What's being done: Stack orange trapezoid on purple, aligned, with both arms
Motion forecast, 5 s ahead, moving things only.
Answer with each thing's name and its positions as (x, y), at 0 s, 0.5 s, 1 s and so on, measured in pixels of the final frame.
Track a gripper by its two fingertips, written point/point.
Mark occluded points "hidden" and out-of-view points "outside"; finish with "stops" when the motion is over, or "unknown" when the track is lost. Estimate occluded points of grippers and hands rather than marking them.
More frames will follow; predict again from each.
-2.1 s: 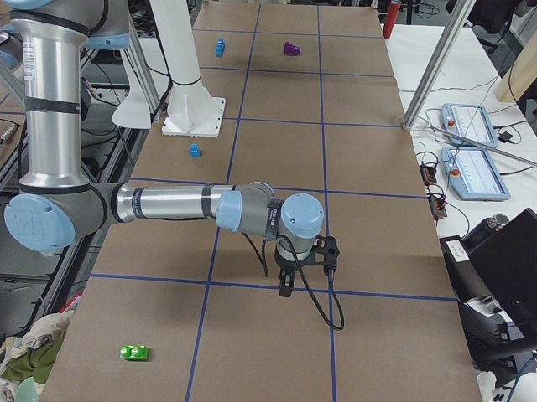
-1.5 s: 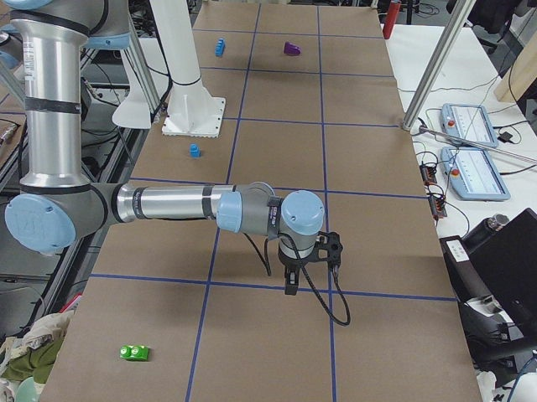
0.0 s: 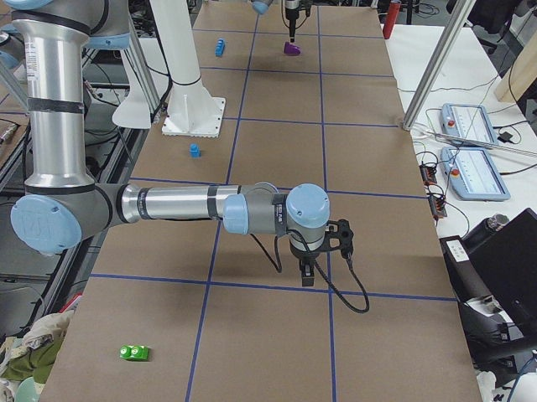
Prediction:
purple trapezoid block: (292, 49) (292, 49) (292, 49) (301, 59) (313, 71) (316, 98) (313, 111) (308, 118) stops
robot's left gripper: (292, 39)/(291, 46) (289, 47)/(288, 54) (287, 51)/(287, 54) (294, 51)/(293, 54) (310, 69)/(307, 72) (314, 96)/(310, 100) (310, 114)/(306, 118) (305, 119)/(301, 122) (311, 112)/(300, 122) (322, 89)/(313, 98) (318, 67)/(310, 76)
robot's right gripper: (304, 248)/(306, 278) (304, 247)/(306, 278) (304, 247)/(307, 278) (304, 247)/(306, 278) (303, 248)/(305, 279) (303, 247)/(305, 278) (303, 246)/(305, 277) (303, 245)/(305, 276) (305, 243)/(307, 274) (309, 225)/(309, 253) (300, 210)/(299, 234)

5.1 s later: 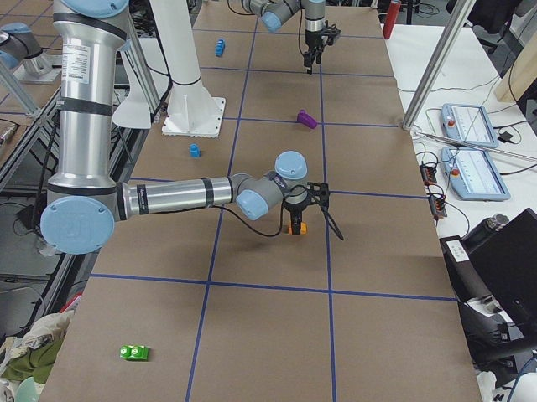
orange trapezoid block: (297, 227) (297, 227) (297, 227) (297, 227) (297, 226) (301, 201) (307, 160) (313, 119) (313, 102) (306, 106) (306, 107)
robot's left gripper: (318, 66)/(310, 75) (318, 66)/(309, 74) (317, 65)/(309, 74) (317, 65)/(309, 74) (316, 64)/(308, 73) (313, 63)/(305, 71) (316, 58)/(308, 67) (321, 42)/(313, 51) (322, 30)/(313, 39) stops
robot's right gripper: (298, 208)/(298, 231) (294, 211)/(295, 232) (294, 215)/(295, 236) (293, 218)/(293, 237) (293, 222)/(293, 230) (308, 195)/(308, 202) (323, 140)/(322, 147) (318, 104)/(314, 109) (307, 98)/(302, 102) (304, 105)/(299, 108) (305, 107)/(300, 110)

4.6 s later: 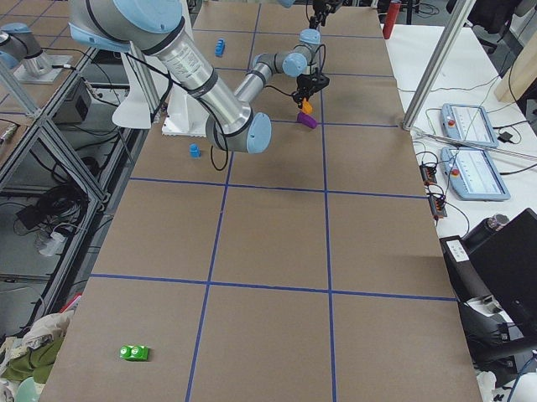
robot's left gripper: (321, 30)/(313, 38) (321, 30)/(313, 39) (321, 31)/(312, 39) (321, 31)/(312, 39) (321, 31)/(312, 39) (321, 31)/(312, 40) (321, 31)/(312, 40) (323, 24)/(314, 32) (317, 5)/(309, 13) (308, 1)/(301, 8) (303, 0)/(297, 8)
robot's right gripper: (304, 106)/(299, 109) (305, 107)/(300, 110) (306, 107)/(301, 110) (304, 109)/(299, 112) (304, 112)/(300, 115) (305, 110)/(299, 114) (314, 95)/(301, 105) (314, 83)/(304, 95) (322, 130)/(319, 146) (317, 198)/(317, 222) (303, 232)/(305, 259)

